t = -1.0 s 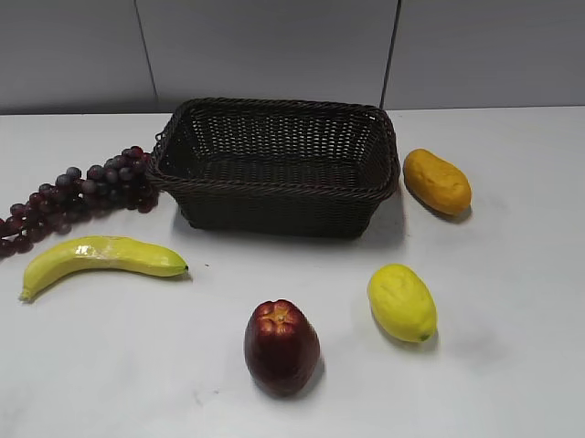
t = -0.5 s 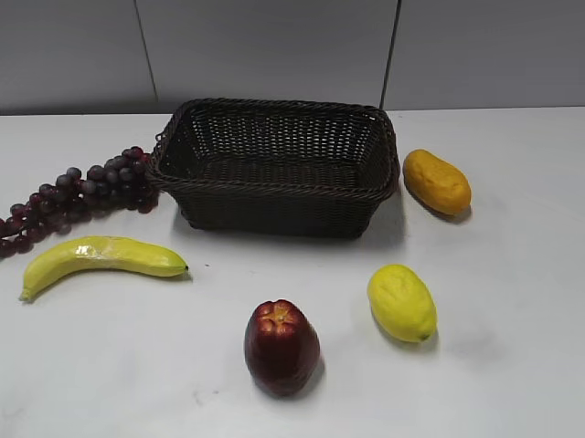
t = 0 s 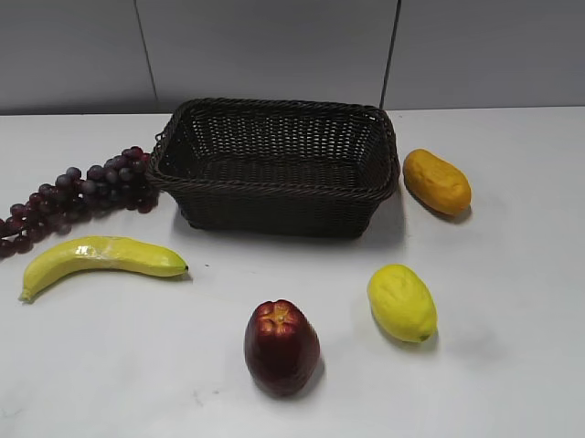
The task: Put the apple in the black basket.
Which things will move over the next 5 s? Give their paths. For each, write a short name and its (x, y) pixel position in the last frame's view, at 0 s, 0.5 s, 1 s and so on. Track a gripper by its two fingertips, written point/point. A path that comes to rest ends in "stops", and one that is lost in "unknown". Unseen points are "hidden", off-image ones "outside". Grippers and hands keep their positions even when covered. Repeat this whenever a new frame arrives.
dark red apple: (282, 348) (282, 348) (282, 348) (282, 348) (284, 349) (285, 351) (280, 337) (248, 234) (284, 122) (299, 146) (291, 156)
robot's right gripper: outside outside (573, 236)/outside (380, 279)/(437, 259) (256, 324)/(312, 294) (250, 337)/(304, 310) (252, 350)/(304, 324) (201, 229)/(255, 207) (273, 103)/(322, 92) (280, 140)/(320, 128) (269, 154)/(306, 143)

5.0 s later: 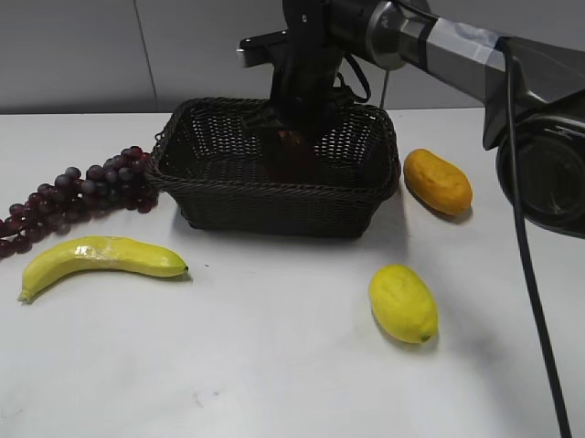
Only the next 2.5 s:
robot's right gripper: (269, 154)/(306, 143) (269, 149)/(311, 137) (322, 72)/(366, 72) (480, 58)/(531, 54) outside outside

